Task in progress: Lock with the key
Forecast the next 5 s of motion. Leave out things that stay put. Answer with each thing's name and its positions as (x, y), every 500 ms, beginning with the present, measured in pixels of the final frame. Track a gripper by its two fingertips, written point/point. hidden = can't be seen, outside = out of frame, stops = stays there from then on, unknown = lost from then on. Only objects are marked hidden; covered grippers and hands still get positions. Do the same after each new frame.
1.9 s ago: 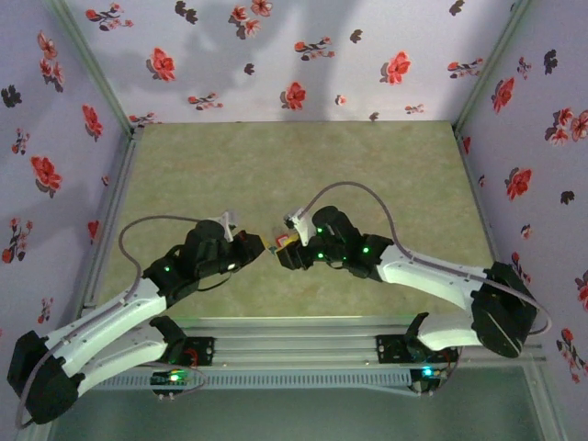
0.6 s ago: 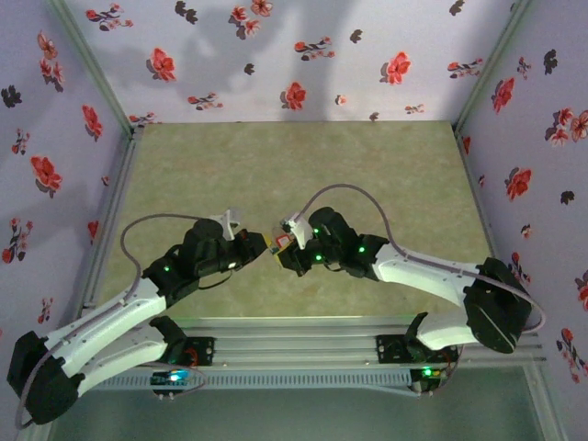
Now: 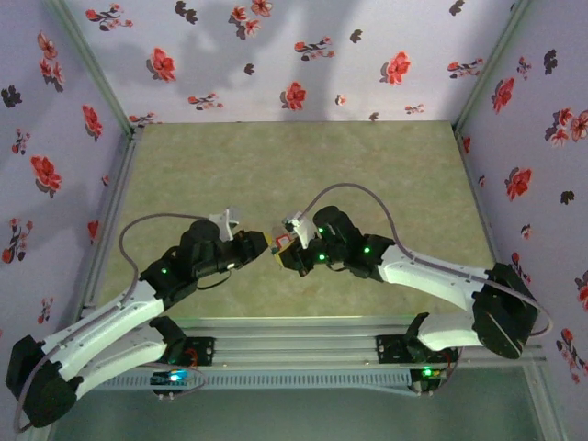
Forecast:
small blue padlock: (273, 247) (271, 255) (268, 258) (267, 260) (266, 262) (265, 264) (264, 268) (263, 271) (264, 271) (266, 268) (268, 266)
small silver keys on a ring: (279, 261) (277, 267) (275, 269) (274, 272) (274, 273) (274, 276) (274, 280) (273, 283) (273, 283) (274, 280) (275, 277)
robot's left gripper: (268, 241)/(271, 239) (263, 243)/(268, 240) (262, 251)/(268, 248) (261, 253)/(265, 251) (262, 256)/(264, 256) (261, 258)/(261, 258) (259, 261)/(260, 261) (260, 264)/(260, 264) (260, 264)/(260, 264) (263, 262)/(263, 262) (266, 260)/(266, 260)
robot's right gripper: (278, 256)/(279, 255) (275, 263)/(276, 262) (272, 264)/(273, 263) (272, 267)/(272, 266) (271, 269)/(272, 268) (271, 272)/(272, 271) (269, 276)/(270, 275) (270, 281)/(270, 280) (269, 281)/(269, 281) (270, 275)/(270, 275) (272, 271)/(272, 271)

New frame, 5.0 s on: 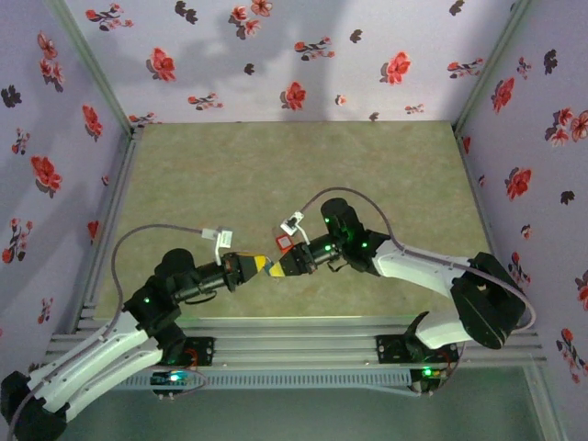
small blue padlock: (268, 266) (269, 267) (270, 268) (268, 271) (265, 255) (263, 232) (269, 226) (274, 221) (278, 218) (281, 216) (286, 214)
small silver keys on a ring: (275, 277) (278, 281) (281, 285) (276, 283) (273, 264) (273, 240) (278, 233) (284, 228) (288, 224) (291, 221) (296, 220)
robot's left gripper: (266, 260)/(266, 260) (268, 259)/(268, 259) (268, 259)/(268, 259) (265, 266)/(265, 266) (258, 250)/(258, 250) (256, 228)/(256, 227) (262, 221)/(262, 221) (267, 215)/(267, 215) (272, 212)/(272, 212) (274, 211)/(274, 211) (280, 210)/(280, 210)
robot's right gripper: (272, 271)/(272, 271) (274, 268)/(274, 268) (273, 271)/(274, 270) (272, 268)/(274, 262) (290, 244)/(305, 228) (303, 228)/(323, 218) (305, 218)/(322, 215) (310, 212)/(326, 214) (312, 209)/(326, 214) (309, 211)/(320, 217) (303, 216)/(312, 222)

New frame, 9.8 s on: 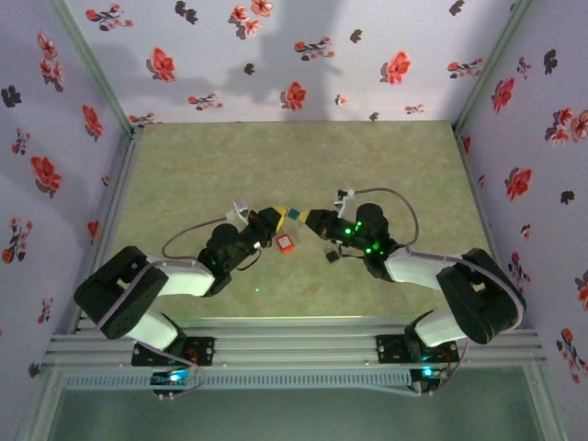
small blue padlock: (291, 213) (286, 211) (282, 208) (279, 209) (282, 212) (289, 216) (301, 215) (313, 215) stops
small silver keys on a ring: (300, 220) (300, 220) (300, 221) (304, 221) (321, 212) (345, 210) (353, 209) (354, 209) (352, 209) stops
robot's left gripper: (284, 209)/(284, 209) (282, 210)/(282, 210) (274, 205)/(274, 205) (271, 206)/(271, 205) (274, 208)/(274, 208) (283, 208)/(283, 208) (294, 208)/(295, 208) (310, 208)/(310, 207) (312, 209)/(312, 209) (309, 210)/(310, 209) (306, 211)/(308, 210)
robot's right gripper: (303, 215)/(303, 215) (301, 216)/(301, 216) (301, 217)/(301, 217) (305, 216)/(305, 216) (324, 209)/(324, 209) (348, 207)/(348, 207) (357, 206)/(357, 206) (357, 207)/(357, 207) (355, 208)/(355, 208) stops

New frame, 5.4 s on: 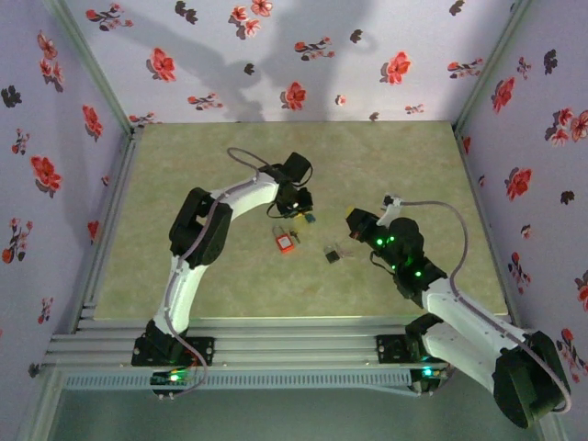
small silver keys on a ring: (347, 209) (346, 210) (345, 210) (342, 212) (341, 216) hidden (320, 218) stops
robot's left gripper: (302, 212)/(307, 211) (297, 208)/(307, 204) (258, 163)/(285, 154) (230, 177)/(262, 173) (215, 192)/(247, 191) (194, 186)/(230, 186) (189, 185)/(226, 186) stops
robot's right gripper: (350, 209)/(350, 209) (350, 209)/(350, 209) (349, 210)/(349, 210) (348, 212)/(348, 212) (341, 211)/(341, 211) (328, 209)/(328, 209) (323, 213)/(323, 213) (320, 216)/(320, 216) (319, 213)/(319, 213) stops

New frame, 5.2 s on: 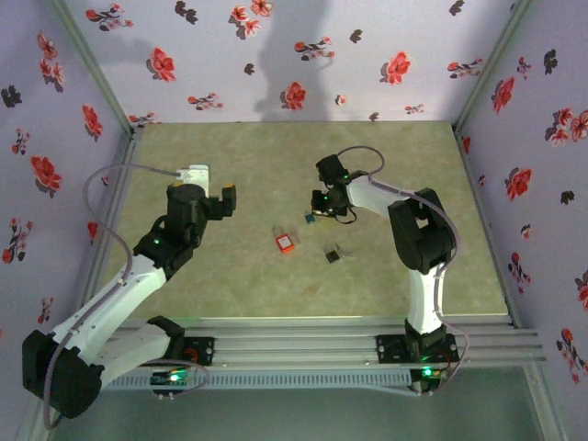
robot's left gripper: (189, 184)/(226, 185) (189, 184)/(227, 185) (190, 184)/(227, 186) (192, 186)/(229, 188) (192, 185)/(229, 188) (193, 189)/(230, 191) (194, 191)/(231, 193) (194, 193)/(231, 194) (196, 195)/(232, 196) (187, 204)/(223, 204) (153, 212)/(188, 206)
robot's right gripper: (318, 212)/(320, 212) (319, 212)/(323, 213) (317, 207)/(330, 209) (317, 194)/(347, 197) (336, 181)/(370, 186) (366, 178)/(403, 184) (375, 187)/(413, 190) (387, 197)/(422, 200) (395, 201)/(428, 206) (402, 197)/(434, 204) (397, 202)/(428, 208)

